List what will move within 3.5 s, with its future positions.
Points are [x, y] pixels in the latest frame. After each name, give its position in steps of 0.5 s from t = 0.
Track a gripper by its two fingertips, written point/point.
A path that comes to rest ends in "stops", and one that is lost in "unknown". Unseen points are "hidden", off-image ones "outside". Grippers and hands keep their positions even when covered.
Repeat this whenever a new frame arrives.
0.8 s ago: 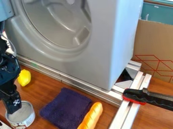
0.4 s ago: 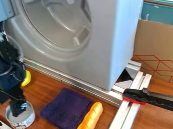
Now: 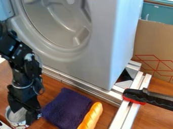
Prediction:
small tin can: [21, 116] [20, 116] [12, 108] [3, 99] [1, 99] stops
black robot gripper: [28, 125]/[14, 113] [26, 128]/[11, 116] [16, 119]/[4, 108] [6, 109]/[0, 98] [1, 107]/[0, 96] [20, 95]/[8, 85] [30, 99]/[17, 88] [40, 102]/[26, 91]

